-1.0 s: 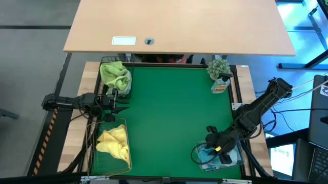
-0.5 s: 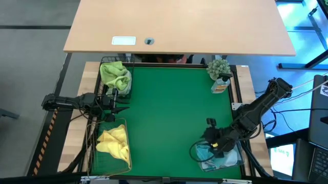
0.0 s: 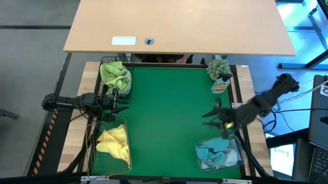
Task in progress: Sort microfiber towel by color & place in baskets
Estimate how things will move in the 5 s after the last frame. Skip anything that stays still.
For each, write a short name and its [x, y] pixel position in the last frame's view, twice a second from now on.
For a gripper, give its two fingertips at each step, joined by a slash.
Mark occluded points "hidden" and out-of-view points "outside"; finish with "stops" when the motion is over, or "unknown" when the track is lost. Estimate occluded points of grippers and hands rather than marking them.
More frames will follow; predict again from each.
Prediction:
robot's right gripper: [200, 127]/[200, 121] [214, 102]/[213, 97] [214, 98]/[214, 93] [212, 103]/[211, 99] [207, 104]/[207, 100] [207, 102]/[207, 97] stops

